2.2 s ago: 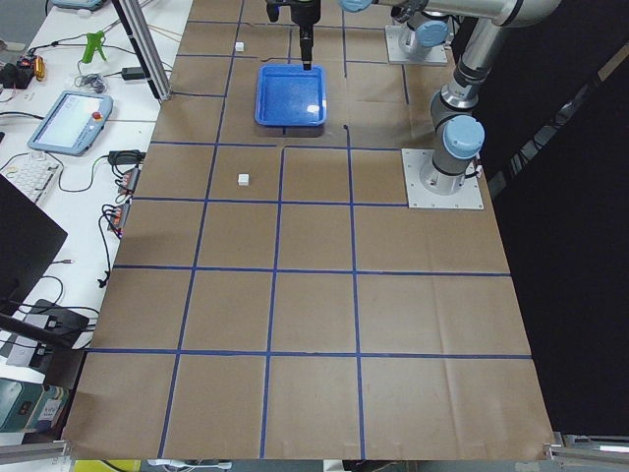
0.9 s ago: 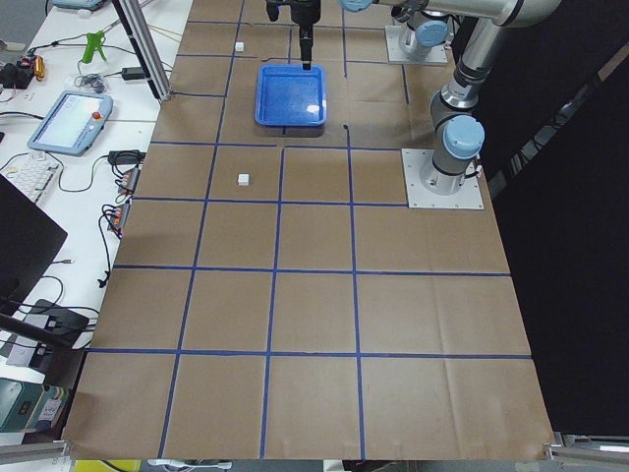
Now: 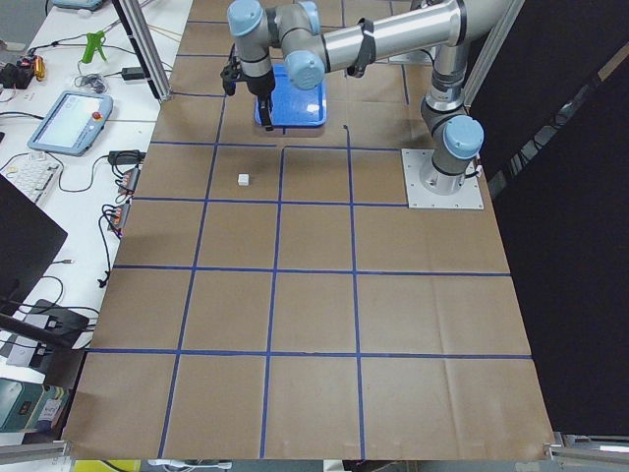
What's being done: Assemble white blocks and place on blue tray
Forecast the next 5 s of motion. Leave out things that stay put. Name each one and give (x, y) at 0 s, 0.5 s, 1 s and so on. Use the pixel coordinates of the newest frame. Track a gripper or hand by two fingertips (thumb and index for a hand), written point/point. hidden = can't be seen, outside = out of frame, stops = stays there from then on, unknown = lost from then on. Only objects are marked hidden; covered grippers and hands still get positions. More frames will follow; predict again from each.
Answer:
small white block: (244, 179) (244, 179) (244, 179) (243, 179) (247, 170) (262, 136) (274, 112) (285, 99) (295, 96) (299, 97) (303, 97)
human hand: outside outside outside outside outside (20, 34)/(23, 44) (20, 40)/(23, 49) (22, 49)/(23, 55) stops
robot's left gripper: (271, 129)/(270, 108) (246, 163)/(246, 143) (242, 183)/(244, 163) (246, 186)/(247, 171) (244, 179)/(245, 171) (258, 143)/(263, 136) (273, 110)/(281, 107) (282, 101)/(290, 101) (292, 99)/(301, 99) (299, 98)/(307, 98) (294, 96)/(311, 95)
robot's right gripper: outside outside outside outside outside outside (257, 1)/(235, 0) (251, 19)/(230, 18) (249, 33)/(229, 32) (250, 43)/(230, 42) (250, 47)/(233, 46)

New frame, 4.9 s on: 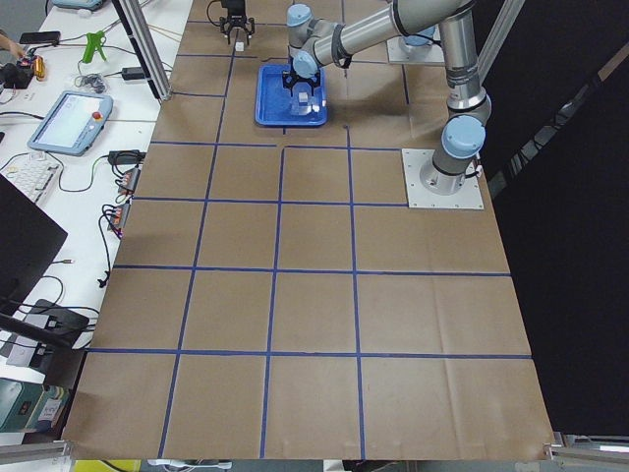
small white block: (239, 46) (237, 44) (235, 42) (240, 39) (249, 36) (268, 57) (282, 75) (290, 85) (294, 87) (299, 89) (301, 91)
robot's left gripper: (296, 97)/(310, 96) (289, 82)/(312, 81) (301, 60)/(325, 54) (300, 64)/(316, 50) (296, 57)/(301, 40) stops
robot's right gripper: (250, 46)/(232, 46) (248, 47)/(235, 47) (244, 46)/(237, 46) (240, 34)/(232, 34) (255, 36)/(247, 36) (275, 56)/(267, 56) (289, 79)/(281, 78) (299, 88)/(291, 87) (304, 91)/(296, 90) stops

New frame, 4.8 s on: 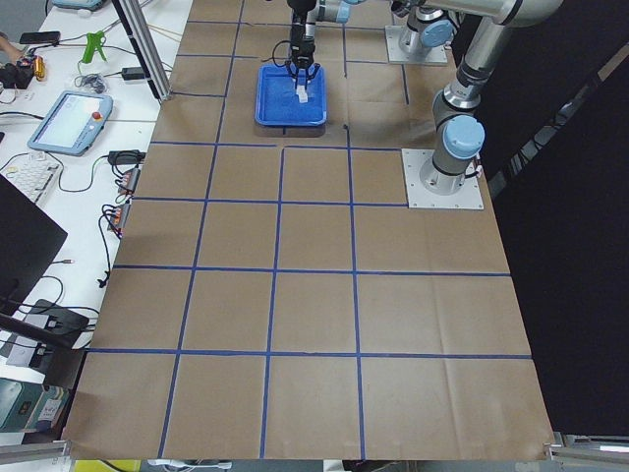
robot's right gripper: (306, 91)/(298, 90) (308, 92)/(300, 91) (309, 93)/(301, 92) (309, 93)/(301, 92) (310, 93)/(301, 93) (310, 94)/(302, 93) (310, 94)/(302, 93) (313, 93)/(299, 92) (313, 91)/(295, 89) (307, 81)/(287, 77) (300, 58)/(286, 50)

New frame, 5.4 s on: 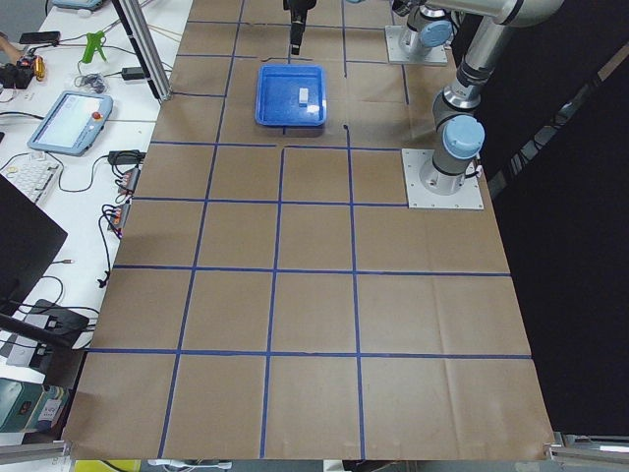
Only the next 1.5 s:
robot's right gripper: (295, 26)/(288, 14) outside outside outside

